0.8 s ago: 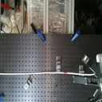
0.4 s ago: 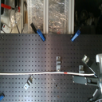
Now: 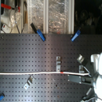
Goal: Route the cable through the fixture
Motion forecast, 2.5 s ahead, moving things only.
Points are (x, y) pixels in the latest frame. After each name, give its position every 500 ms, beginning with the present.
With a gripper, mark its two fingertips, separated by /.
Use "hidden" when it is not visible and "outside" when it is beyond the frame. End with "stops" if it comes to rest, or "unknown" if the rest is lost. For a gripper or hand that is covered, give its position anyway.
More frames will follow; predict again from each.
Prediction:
white cable with red mark: (45, 73) (43, 73) (41, 73) (39, 73) (37, 73) (36, 72)
robot's right gripper: (89, 45)/(88, 43) (83, 46)/(83, 45) (77, 47)/(77, 46) (74, 48)/(75, 47) (70, 47)/(70, 46) (69, 47)/(69, 46)

